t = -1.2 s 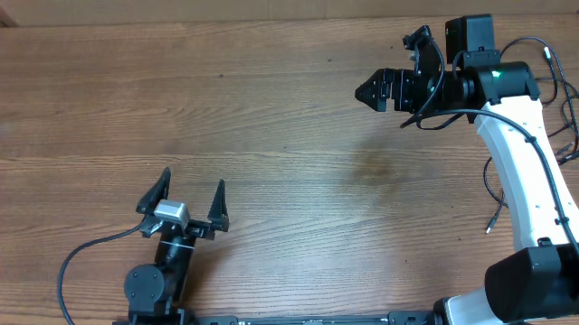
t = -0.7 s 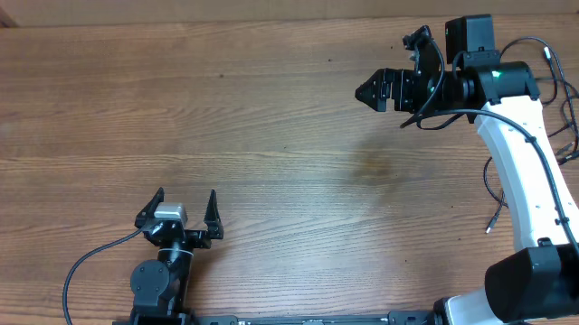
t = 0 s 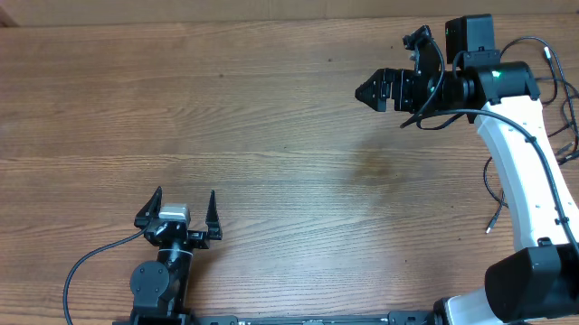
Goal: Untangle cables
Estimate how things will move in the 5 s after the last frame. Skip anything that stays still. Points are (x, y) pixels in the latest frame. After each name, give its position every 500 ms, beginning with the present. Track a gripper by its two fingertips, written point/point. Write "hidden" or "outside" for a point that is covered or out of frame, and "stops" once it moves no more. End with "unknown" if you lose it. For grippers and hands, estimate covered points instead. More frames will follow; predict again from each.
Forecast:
robot's right gripper: (359, 95)/(395, 98) (359, 94)/(395, 98) (362, 94)/(399, 98) (396, 67)/(445, 62) (405, 116)/(456, 100) (392, 181)/(435, 166) (392, 192)/(434, 178) stops

